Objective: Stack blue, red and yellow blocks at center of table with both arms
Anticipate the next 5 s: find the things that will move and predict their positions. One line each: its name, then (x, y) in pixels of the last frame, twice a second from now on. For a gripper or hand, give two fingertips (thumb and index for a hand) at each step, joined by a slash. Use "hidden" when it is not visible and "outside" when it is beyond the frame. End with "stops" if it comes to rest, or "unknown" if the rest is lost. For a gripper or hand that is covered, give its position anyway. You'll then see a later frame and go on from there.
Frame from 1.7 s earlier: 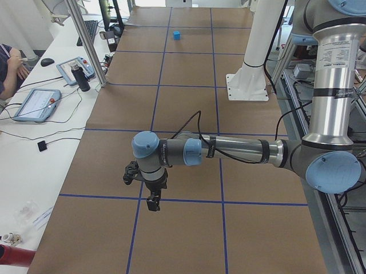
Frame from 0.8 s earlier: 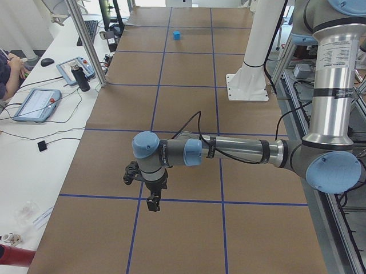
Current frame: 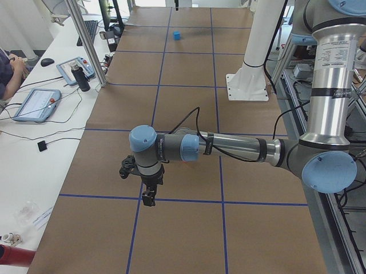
blue block: (177, 35) (177, 35) (177, 35) (176, 35) (174, 34) (172, 33) (168, 34) (164, 41) (168, 56) (172, 71) (175, 81)
robot's right gripper: (178, 10)/(177, 4) (175, 22)/(172, 17) (175, 32)/(173, 27) (177, 35)/(175, 30) (179, 38)/(177, 33) (177, 38)/(176, 35) (167, 32)/(166, 30) (164, 46)/(164, 43) (170, 74)/(170, 69) (175, 83)/(175, 79) (176, 84)/(176, 79)

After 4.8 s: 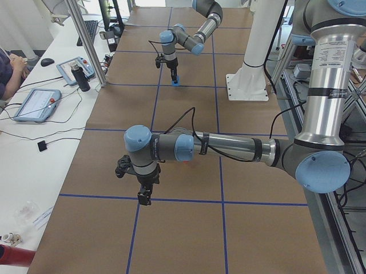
robot's left gripper: (149, 203)/(157, 184) (147, 202)/(156, 183) (146, 200)/(154, 182) (139, 178)/(150, 161) (154, 146)/(157, 129) (158, 140)/(161, 125) (171, 144)/(178, 132) (175, 151)/(185, 140) (177, 156)/(186, 145) (179, 159)/(189, 148) (179, 160)/(188, 149)
robot's right gripper: (176, 84)/(176, 79) (176, 85)/(177, 80) (176, 86)/(177, 79) (167, 72)/(169, 65) (160, 56)/(162, 50) (160, 52)/(161, 46) stops

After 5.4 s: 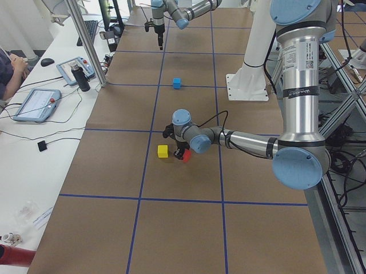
red block: (185, 155) (183, 128) (180, 101) (177, 75) (177, 70) (178, 72) (178, 73) (177, 74) stops
human hand on the right: (26, 59)/(27, 64) (26, 59)/(27, 64) (26, 59)/(27, 64) (26, 59)/(27, 64) (26, 59)/(27, 64) (26, 59)/(27, 64) (25, 61)/(28, 67) (25, 64)/(28, 70) stops
robot's left gripper: (181, 159)/(187, 152) (182, 142)/(187, 136) (178, 104)/(182, 98) (176, 78)/(177, 72) (175, 74)/(176, 68) (177, 76)/(178, 71) (177, 78)/(178, 73) (177, 79)/(178, 74) stops
robot's right gripper: (161, 51)/(162, 45) (161, 51)/(162, 44) (162, 51)/(162, 44) (161, 49)/(162, 43) (160, 41)/(160, 35) (159, 37)/(159, 31) stops

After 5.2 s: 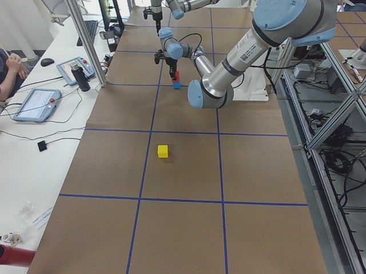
yellow block: (163, 151) (163, 151) (163, 151) (163, 151) (163, 151) (163, 151) (163, 151) (163, 151) (163, 151) (163, 149) (161, 130)
robot's left gripper: (175, 81)/(176, 76) (174, 81)/(175, 76) (174, 81)/(176, 74) (171, 77)/(173, 68) (162, 85)/(164, 74) (159, 127)/(162, 115) (157, 148)/(159, 135) (157, 153)/(159, 140) (158, 156)/(160, 143) (160, 157)/(162, 144) (161, 155)/(163, 146)

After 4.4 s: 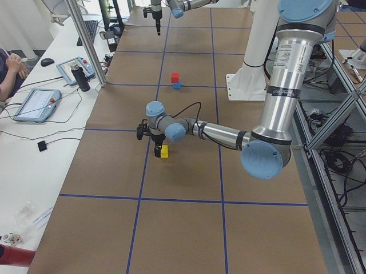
yellow block: (163, 151) (161, 132) (159, 113) (161, 91) (170, 71) (172, 71) (175, 70) stops
robot's left gripper: (160, 157)/(162, 144) (161, 156)/(163, 146) (159, 138)/(160, 131) (158, 97)/(160, 92) (169, 73)/(170, 68) (173, 73)/(174, 69) (173, 74)/(174, 70) (175, 74)/(176, 69) (175, 74)/(176, 70) (175, 75)/(176, 67) (174, 70)/(175, 61)

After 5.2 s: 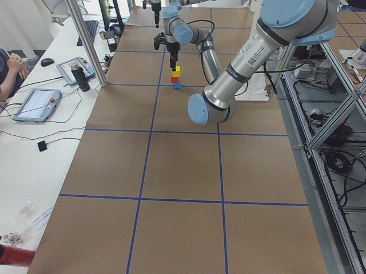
robot's left gripper: (174, 71)/(176, 61) (169, 109)/(174, 98) (148, 157)/(157, 143) (141, 190)/(152, 173) (140, 197)/(151, 179) (146, 201)/(154, 182) (145, 202)/(154, 183) (145, 203)/(154, 184) stops
robot's right gripper: (158, 29)/(158, 23) (158, 27)/(159, 21) (161, 22)/(161, 15) (167, 10)/(167, 5) (173, 3)/outside (175, 2)/outside (176, 1)/outside stops

